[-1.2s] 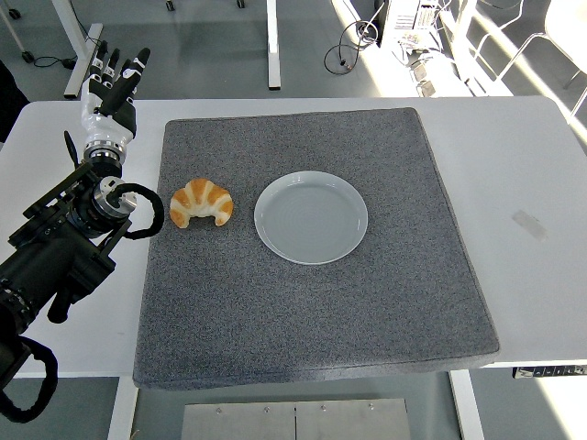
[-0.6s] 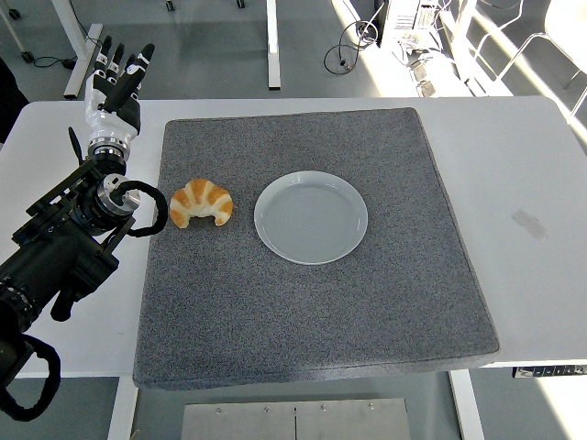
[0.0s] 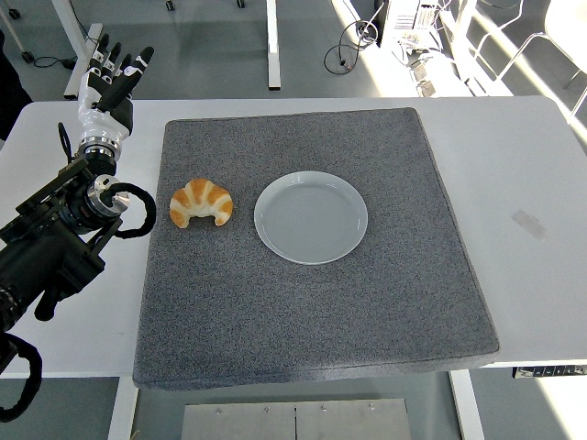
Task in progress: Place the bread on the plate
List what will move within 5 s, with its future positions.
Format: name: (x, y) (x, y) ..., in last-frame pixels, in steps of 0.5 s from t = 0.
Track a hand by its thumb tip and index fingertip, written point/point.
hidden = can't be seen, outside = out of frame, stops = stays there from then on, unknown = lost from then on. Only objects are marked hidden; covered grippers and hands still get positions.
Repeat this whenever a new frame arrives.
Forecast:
croissant: (201, 202) (201, 202) (201, 202) (201, 202) (201, 202) (201, 202) (201, 202) (201, 202) (201, 202) (201, 202) (203, 182)
black and white robot hand: (150, 49)/(105, 36) (140, 43)/(94, 7) (156, 73)/(120, 10) (173, 123)/(156, 43) (176, 165)/(171, 91) (180, 195)/(184, 121) (188, 212)/(197, 142) (198, 214)/(208, 148) (203, 220)/(215, 157) (203, 218)/(215, 173) (205, 194)/(217, 163)
human hand: outside outside outside outside outside (27, 49)/(35, 56) (20, 52)/(30, 62) (5, 59)/(16, 69) (6, 59)/(18, 69) (11, 59)/(22, 69) (14, 58)/(26, 68)

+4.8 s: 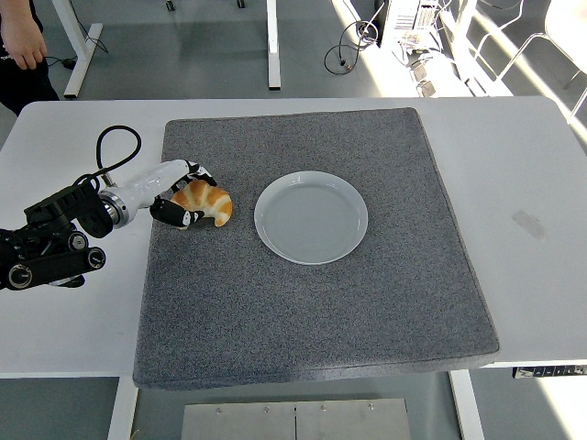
croissant: (201, 203) (205, 154) (250, 132) (295, 157) (311, 180) (305, 197) (304, 210) stops
black and white robot hand: (203, 214)/(215, 184) (207, 165)/(219, 135) (251, 144)/(264, 111) (295, 168)/(311, 137) (311, 191)/(327, 162) (305, 208)/(321, 180) (304, 220)/(320, 193) (302, 220)/(320, 160) (300, 159)/(293, 91) (267, 102)/(231, 44) (211, 81)/(161, 49)

